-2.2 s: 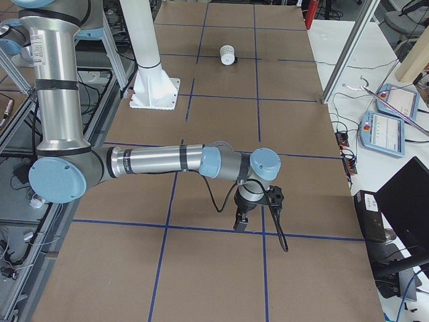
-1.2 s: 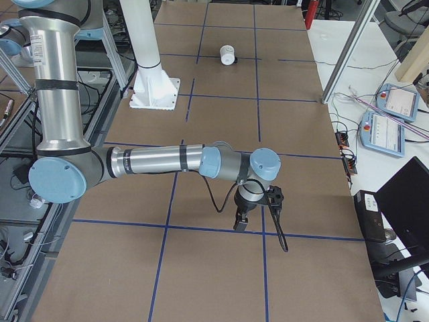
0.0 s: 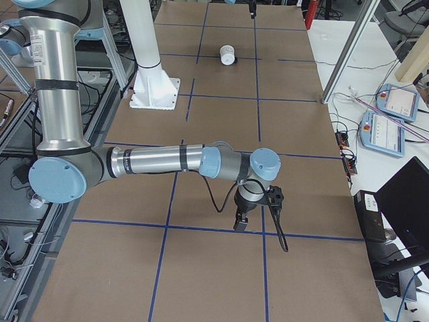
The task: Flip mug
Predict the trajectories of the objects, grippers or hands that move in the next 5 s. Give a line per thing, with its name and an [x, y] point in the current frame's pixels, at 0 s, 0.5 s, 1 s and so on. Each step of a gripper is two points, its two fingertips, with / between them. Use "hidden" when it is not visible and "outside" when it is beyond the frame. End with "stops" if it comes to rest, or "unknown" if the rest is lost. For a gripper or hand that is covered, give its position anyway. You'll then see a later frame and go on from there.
robot's left gripper: [252, 20]/[250, 22] [242, 28]/[242, 27] [235, 37]/[238, 34] [231, 44]/[235, 39] [228, 51]/[232, 44] [227, 53]/[231, 47] [226, 55]/[230, 49] [227, 54]/[228, 53] [220, 52]/[221, 52] [227, 54]/[228, 54] [239, 61]/[239, 61]

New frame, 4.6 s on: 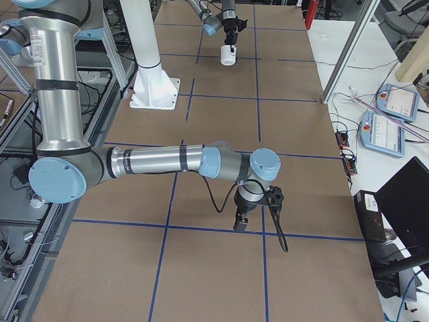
white mug with black handle: [229, 56] [237, 60] [244, 64] [243, 74] [243, 83] [241, 86] [240, 87] [239, 89] stops
robot's left gripper: [230, 56]/[231, 56] [241, 62]/[241, 62] [245, 69]/[245, 69] [244, 79]/[244, 80] [241, 89]/[241, 89] [239, 92]/[239, 92] [238, 92]/[238, 93] [237, 94]/[237, 95] [236, 93]/[234, 99] [236, 88]/[234, 98] [242, 75]/[238, 85]

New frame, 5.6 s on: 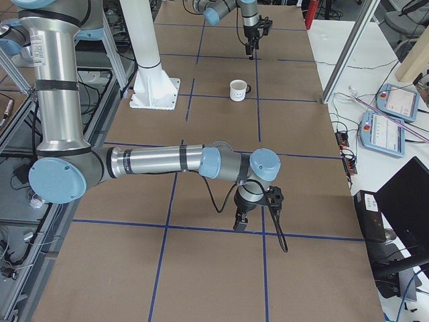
robot's left gripper: [255, 53]/[250, 62] [260, 44]/[255, 53] [264, 31]/[259, 39] [260, 13]/[256, 20] [249, 3]/[246, 9] outside/[243, 6] outside/[241, 4] outside/[240, 5] outside/[240, 4] stops

